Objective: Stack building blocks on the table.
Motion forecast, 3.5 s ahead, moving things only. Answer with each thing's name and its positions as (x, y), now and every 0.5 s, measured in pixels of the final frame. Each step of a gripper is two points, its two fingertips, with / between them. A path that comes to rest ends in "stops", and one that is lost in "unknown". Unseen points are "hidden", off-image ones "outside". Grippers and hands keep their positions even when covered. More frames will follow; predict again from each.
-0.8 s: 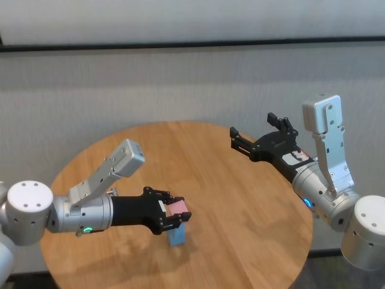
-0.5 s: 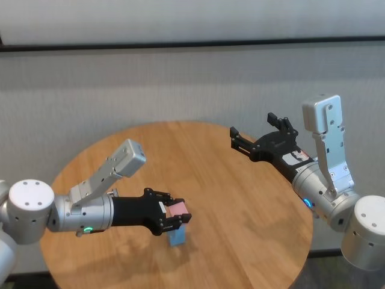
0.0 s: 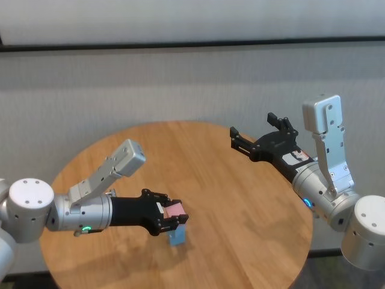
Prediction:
robot's left gripper: (185, 201)/(190, 212) (184, 202)/(190, 213) (185, 201)/(191, 213) (184, 198)/(192, 216) (182, 190)/(195, 216) (168, 162)/(186, 188) (132, 136)/(157, 160) (127, 134)/(153, 158)

